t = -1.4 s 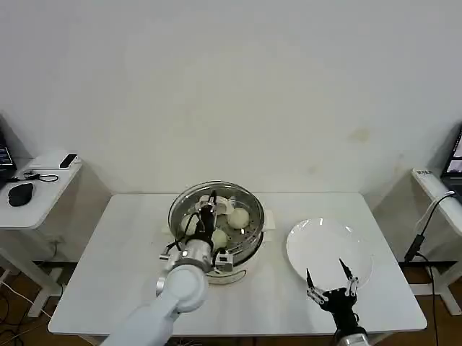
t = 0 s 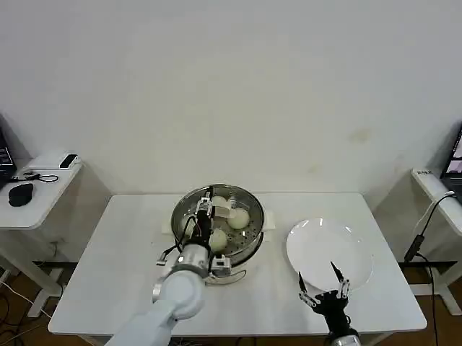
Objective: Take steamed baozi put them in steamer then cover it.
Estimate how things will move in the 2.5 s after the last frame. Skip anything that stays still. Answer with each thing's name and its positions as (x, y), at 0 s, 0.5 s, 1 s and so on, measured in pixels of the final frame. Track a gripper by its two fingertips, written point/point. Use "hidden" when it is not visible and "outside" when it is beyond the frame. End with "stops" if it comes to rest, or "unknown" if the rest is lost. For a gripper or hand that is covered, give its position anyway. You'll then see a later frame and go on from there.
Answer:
robot's left gripper: (216, 188)/(219, 206) (211, 198)/(217, 217) (168, 210)/(192, 226) (114, 252)/(145, 254) (99, 271)/(131, 269) (98, 280)/(129, 279)
robot's right gripper: (302, 269)/(329, 261) (299, 271)/(326, 262) (301, 274)/(327, 265) (301, 278)/(327, 269) (299, 278)/(325, 270) (293, 281)/(319, 272)

